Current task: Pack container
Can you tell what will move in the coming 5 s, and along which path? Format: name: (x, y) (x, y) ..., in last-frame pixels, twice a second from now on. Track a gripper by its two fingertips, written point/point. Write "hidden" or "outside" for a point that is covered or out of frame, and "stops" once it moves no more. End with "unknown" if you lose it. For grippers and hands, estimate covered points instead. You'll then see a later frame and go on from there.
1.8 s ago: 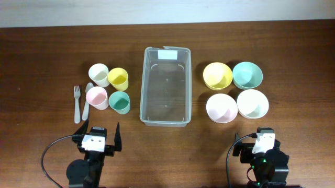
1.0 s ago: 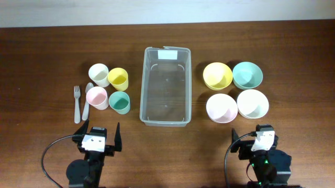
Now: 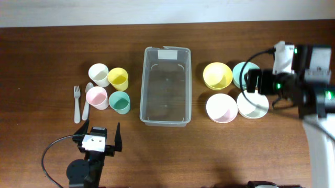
white bowl: (253, 104) (253, 104) (253, 104) (256, 103) (240, 91) (189, 66) (168, 60) (168, 67) (167, 74) stops
robot's right gripper: (246, 76)/(276, 76) (264, 90)/(285, 98) (257, 101)/(269, 107) (262, 109)/(263, 110) (273, 96)/(273, 96) (195, 67)/(195, 67) (174, 60)/(174, 60) (174, 59)/(174, 59) (222, 41)/(233, 44) (230, 99)/(244, 103) (230, 112)/(231, 112)

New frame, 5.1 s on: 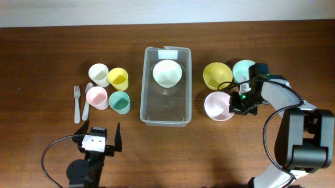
pink bowl: (219, 106) (220, 89) (171, 60) (170, 66) (168, 73) stops
teal bowl: (248, 74) (248, 74) (248, 74) (248, 74) (248, 74) (246, 73) (245, 72) (245, 72) (253, 71) (208, 44) (165, 69)
robot's right gripper: (230, 112)/(230, 112) (230, 91)/(230, 91) (183, 61)/(183, 61) (174, 65)/(181, 66) (241, 43)/(250, 46) (256, 75)/(266, 81) (255, 78)/(257, 79) (253, 77)/(257, 80) (259, 81)/(259, 81) (212, 49)/(212, 49) (174, 67)/(176, 67)

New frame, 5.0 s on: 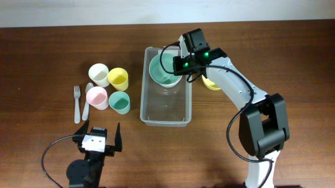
yellow bowl: (217, 76) (217, 76) (217, 76) (217, 76) (217, 76) (216, 76) (214, 76) (214, 55) (171, 65) (164, 72) (165, 72)
robot's right gripper: (174, 67)/(176, 67) (203, 47)/(208, 47) (181, 58)/(181, 58) (173, 76)/(173, 76) (198, 50)/(204, 50) (227, 73)/(235, 76) (223, 80)/(227, 82) (222, 63)/(222, 63) (171, 64)/(171, 64) (172, 65)/(179, 65) (174, 56)/(174, 56)

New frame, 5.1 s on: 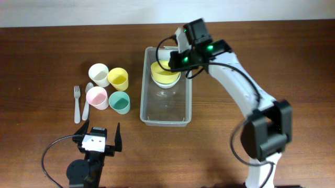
robot's right gripper: (169, 64)/(170, 64) (168, 78)/(168, 78) (152, 70)/(152, 70) (152, 77)/(152, 77) (149, 69)/(149, 69) (153, 76)/(153, 76) (153, 66)/(153, 66) (151, 79)/(151, 79) (164, 65)/(167, 64) (280, 33)/(297, 43) (295, 37)/(319, 55)

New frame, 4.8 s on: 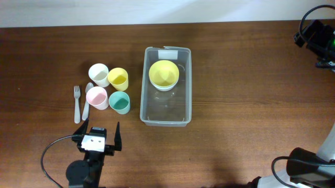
pink cup: (97, 98) (97, 98) (97, 98) (97, 98) (97, 98) (97, 98) (97, 98) (97, 98) (97, 98) (97, 98) (92, 92)
robot's left gripper: (89, 119)/(117, 123) (74, 113)/(106, 113) (67, 74)/(96, 73) (69, 92)/(93, 87) (69, 98)/(93, 91) (69, 98)/(93, 91) (69, 98)/(93, 91) (80, 96)/(105, 95) (79, 96)/(102, 95) (78, 98)/(94, 95) (86, 100)/(86, 100)

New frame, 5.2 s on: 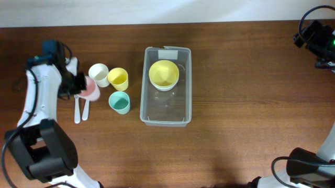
pink cup: (88, 88) (132, 63) (174, 90) (176, 92) (179, 95) stops
white cup: (99, 75) (99, 75) (99, 75) (99, 75) (99, 75) (99, 75) (99, 75) (99, 75) (99, 75) (100, 78) (90, 60)
robot's left gripper: (79, 90)/(80, 90) (134, 57)/(134, 57) (168, 88)/(168, 88) (167, 88)/(168, 89) (171, 84)/(172, 85) (168, 89)/(173, 92) (137, 58)/(153, 65) (79, 65)/(94, 63) (87, 76)/(100, 74) (95, 79)/(95, 79) (84, 54)/(84, 54)

